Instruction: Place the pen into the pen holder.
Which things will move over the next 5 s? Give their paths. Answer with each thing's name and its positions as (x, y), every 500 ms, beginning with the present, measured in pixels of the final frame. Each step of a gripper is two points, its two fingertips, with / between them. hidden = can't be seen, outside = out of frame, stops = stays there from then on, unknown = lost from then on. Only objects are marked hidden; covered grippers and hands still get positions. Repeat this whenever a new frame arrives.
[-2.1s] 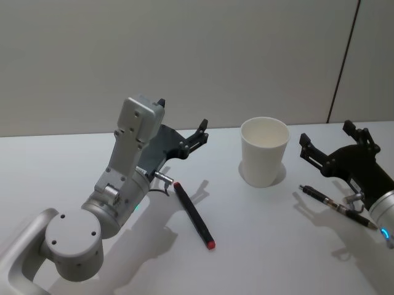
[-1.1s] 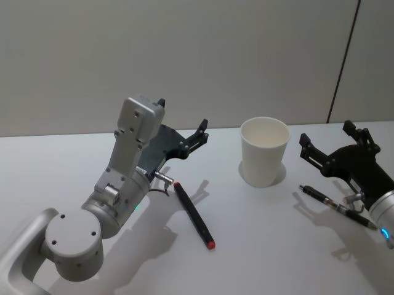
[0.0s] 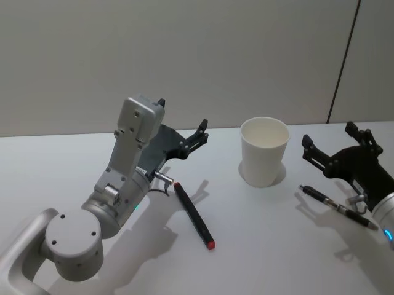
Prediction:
robot's right gripper: (305, 138)/(346, 124) (316, 143)/(358, 130) (331, 154)/(374, 141) (342, 172)/(385, 159) (341, 186)/(383, 174) (330, 196)/(369, 182) (323, 203)/(361, 188) (314, 208)/(351, 191) (310, 210)/(344, 193) (313, 208)/(334, 198) (316, 208)/(333, 199)

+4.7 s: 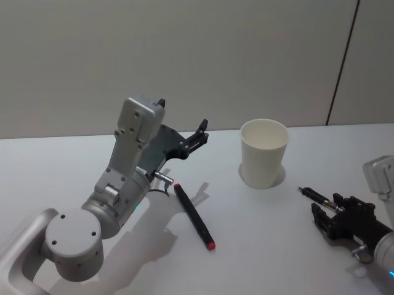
black and silver click pen: (338, 208) (338, 211) (337, 213) (334, 214) (332, 214) (333, 198) (334, 171) (335, 144) (329, 95) (313, 71) (294, 74)
robot's right gripper: (315, 208)/(333, 199) (317, 207)/(332, 200) (318, 207)/(330, 201) (320, 207)/(329, 203) (322, 206)/(328, 203) (326, 202)/(331, 199) (328, 176)/(334, 173) (326, 138)/(332, 135) (323, 93)/(329, 89) (307, 65)/(314, 60) (282, 70)/(288, 65)

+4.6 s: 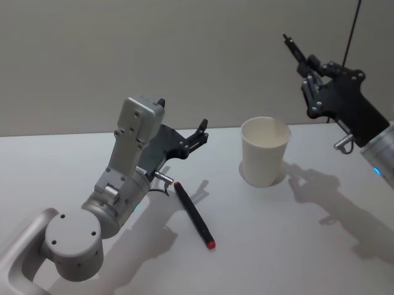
black and silver click pen: (309, 67) (290, 76) (271, 84) (260, 92) (256, 117) (256, 134) (257, 137) (259, 140) stops
robot's right gripper: (302, 64)/(309, 60) (277, 72)/(283, 67) (258, 80)/(264, 76) (253, 86)/(258, 82) (246, 90)/(252, 86) (236, 96)/(255, 80) (231, 100)/(264, 72) (245, 94)/(281, 69) (255, 96)/(292, 72) (276, 108)/(315, 89) (294, 125)/(335, 110)

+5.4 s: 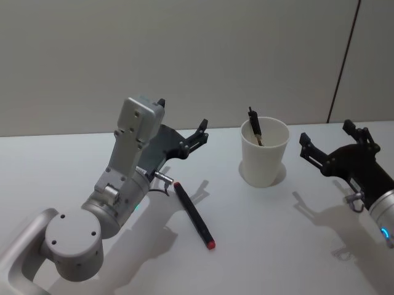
robot's left gripper: (163, 104)/(203, 124) (163, 104)/(203, 124) (166, 108)/(205, 128) (169, 125)/(208, 145) (176, 144)/(215, 164) (184, 165)/(222, 185) (184, 182)/(223, 201) (183, 194)/(221, 211) (180, 198)/(218, 214) (178, 201)/(215, 215) (175, 204)/(213, 218)

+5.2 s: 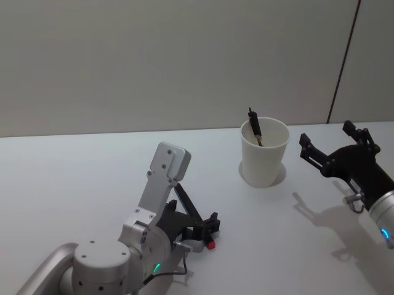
black marker with red ends: (194, 215) (194, 215) (193, 217) (191, 217) (190, 218) (187, 218) (185, 218) (185, 217) (185, 217) (183, 211) (180, 190)
robot's left gripper: (175, 206)/(213, 219) (174, 208)/(212, 221) (178, 209)/(206, 219) (180, 210)/(205, 219) (180, 211)/(201, 219) (179, 212)/(196, 218) (180, 212)/(194, 217) (181, 212)/(191, 216) (182, 213)/(190, 216) (182, 212)/(189, 214) (177, 188)/(185, 191)

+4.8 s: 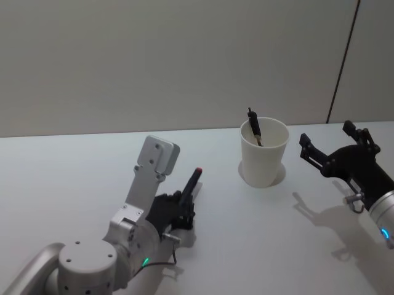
black marker with red ends: (182, 203) (177, 171) (194, 147) (230, 144) (263, 142) (275, 141) (279, 140) stops
robot's left gripper: (180, 200)/(188, 203) (175, 169)/(183, 172) (191, 144)/(199, 149) (229, 136)/(237, 142) (264, 136)/(271, 143) (277, 134)/(283, 142) (281, 135)/(287, 142) stops
robot's right gripper: (303, 136)/(345, 123) (303, 136)/(345, 123) (303, 136)/(345, 123) (303, 136)/(345, 123) (303, 136)/(345, 123) (303, 136)/(345, 123) (303, 136)/(345, 123) (307, 134)/(349, 120) (327, 146)/(369, 131) (334, 149)/(373, 135) (330, 143)/(361, 134)

